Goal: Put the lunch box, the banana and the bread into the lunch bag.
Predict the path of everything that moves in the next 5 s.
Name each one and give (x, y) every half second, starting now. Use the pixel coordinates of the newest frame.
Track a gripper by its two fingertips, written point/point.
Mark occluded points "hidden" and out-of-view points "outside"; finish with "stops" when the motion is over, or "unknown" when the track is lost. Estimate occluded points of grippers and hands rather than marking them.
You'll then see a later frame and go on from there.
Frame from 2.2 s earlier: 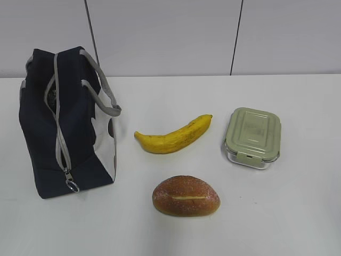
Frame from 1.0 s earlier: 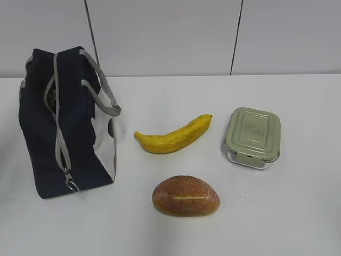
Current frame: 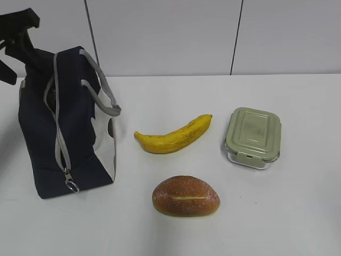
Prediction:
robot's left gripper: (22, 80)/(44, 71) (28, 92)/(51, 85) (38, 84)/(42, 83) (46, 79)/(46, 79) (48, 78)/(49, 78) (49, 78)/(49, 78) (48, 78)/(48, 78) (50, 82)/(50, 81) stops
robot's right gripper: outside outside outside outside outside outside (315, 172)/outside (297, 132)/(317, 144) (290, 129)/(307, 142) (280, 138)/(295, 152) (270, 140)/(285, 157)

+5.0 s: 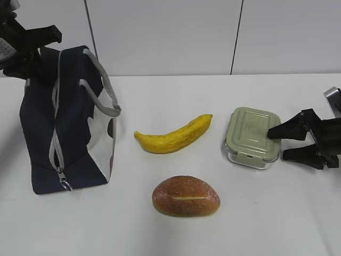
navy lunch bag: (69, 121) (69, 121) (69, 121) (69, 121) (71, 118) (75, 116) (87, 109) (97, 105) (98, 105) (101, 105) (101, 105)
green-lidded lunch box: (253, 138) (253, 138) (252, 138) (252, 138) (248, 129) (243, 119) (219, 84) (164, 52) (133, 65) (127, 90) (114, 103)
robot's left gripper: (51, 82)/(51, 82) (51, 82)/(51, 82) (51, 81)/(51, 81) (51, 81)/(51, 81) (51, 81)/(51, 81) (51, 81)/(51, 80) (82, 65)/(82, 65) (84, 64)/(84, 64) (85, 63)/(85, 63) (86, 62)/(86, 62) (89, 61)/(89, 61)
robot's right gripper: (270, 140)/(284, 157) (264, 133)/(276, 150) (260, 130)/(272, 146) (261, 131)/(272, 146) (254, 137)/(266, 150) (253, 129)/(260, 140) (244, 91)/(250, 104) (169, 38)/(176, 54) (140, 70)/(151, 82) (125, 80)/(138, 89) (104, 100)/(118, 109)

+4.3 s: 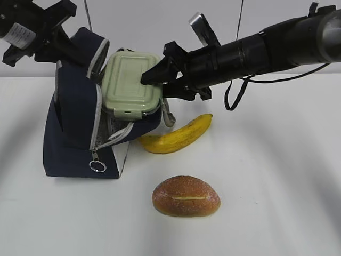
navy lunch bag: (100, 105) (101, 105) (103, 105) (106, 106) (106, 107) (103, 109) (100, 112) stops
green-lidded lunch box: (132, 85) (119, 98) (109, 111) (109, 119) (107, 122) (104, 125) (102, 126) stops
robot's left gripper: (86, 62)/(86, 62) (87, 62)/(87, 62) (89, 61)/(89, 61) (89, 62)/(89, 62) (89, 63)/(89, 63) (82, 71)/(82, 71) (79, 76)/(79, 76) (78, 78)/(78, 78) stops
robot's right gripper: (140, 83)/(153, 93) (107, 94)/(121, 103) (108, 111)/(122, 120) (113, 124)/(128, 132) (112, 126)/(129, 136) (115, 92)/(133, 103) (159, 58)/(183, 63) (182, 103)/(206, 109) (179, 101)/(199, 113) (172, 120)/(193, 137) (165, 124)/(186, 141)

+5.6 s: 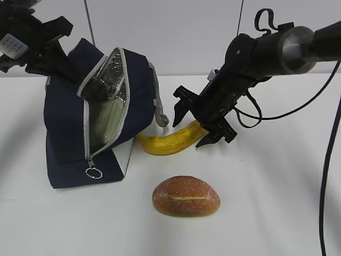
yellow banana: (174, 137) (172, 138) (170, 138) (187, 107) (209, 45) (175, 38) (132, 41) (108, 92) (95, 121) hidden hidden
robot's left gripper: (80, 79)/(80, 79) (80, 79)/(80, 79) (80, 79)/(80, 79) (80, 79)/(80, 79) (80, 79)/(80, 79) (80, 79)/(80, 79) (80, 79)/(80, 79) (80, 79)/(80, 79) (80, 80)/(80, 80) (79, 80)/(79, 80) (73, 85)/(73, 85)
robot's right gripper: (174, 127)/(195, 144) (173, 128)/(191, 141) (175, 133)/(188, 142) (191, 97)/(205, 102) (214, 25)/(230, 26) outside (139, 22)/(156, 25) (113, 78)/(129, 80) (88, 98)/(110, 102) (87, 84)/(114, 88) (123, 77)/(149, 76)

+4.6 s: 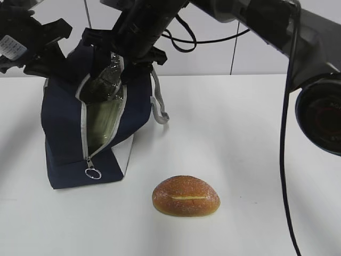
brown bread roll: (186, 196) (186, 196) (186, 196) (186, 196) (186, 196) (186, 196) (184, 200) (181, 203) (198, 159) (183, 120) (142, 123)
robot's left gripper: (78, 81)/(78, 81) (73, 85)/(73, 85) stops
robot's right gripper: (94, 77)/(120, 80) (135, 88)/(161, 85) (185, 138)/(206, 123) (207, 200)/(212, 174) (191, 182)/(195, 147) (190, 201)/(193, 168) (190, 217)/(193, 185) (190, 216)/(194, 193) (218, 174)/(226, 154) (180, 107)/(195, 92) (109, 92)/(133, 92)

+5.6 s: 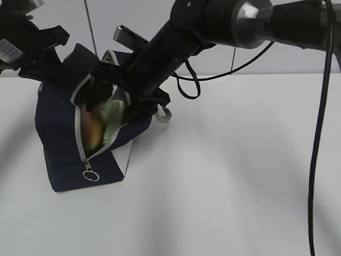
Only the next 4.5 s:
navy lunch bag: (93, 118) (92, 118) (92, 118) (106, 119) (139, 119) (161, 118) (168, 124) (172, 127) (171, 130) (170, 131)
green-lidded lunch box: (101, 127) (100, 127) (100, 127) (111, 129) (140, 133) (162, 135) (170, 139) (173, 141) (171, 143) (170, 143)
brown bread roll: (90, 127) (91, 134) (92, 135) (105, 139) (138, 145) (159, 143) (167, 147) (171, 150) (170, 156) (170, 158)
robot's left gripper: (73, 86)/(73, 86) (73, 86)/(73, 86) (73, 86)/(73, 86) (81, 81)/(81, 81) (133, 86)/(133, 86) (143, 77)/(143, 77) (148, 81)/(148, 81) (150, 86)/(154, 84) (127, 74)/(149, 66) (100, 83)/(122, 80)
robot's right gripper: (90, 109)/(122, 118) (118, 85)/(147, 84) (125, 97)/(150, 94) (144, 100)/(145, 100) (163, 74)/(163, 74) (189, 90)/(189, 90) (198, 95)/(198, 95) (203, 94)/(208, 93) (191, 85)/(217, 80) (209, 117)/(236, 109)

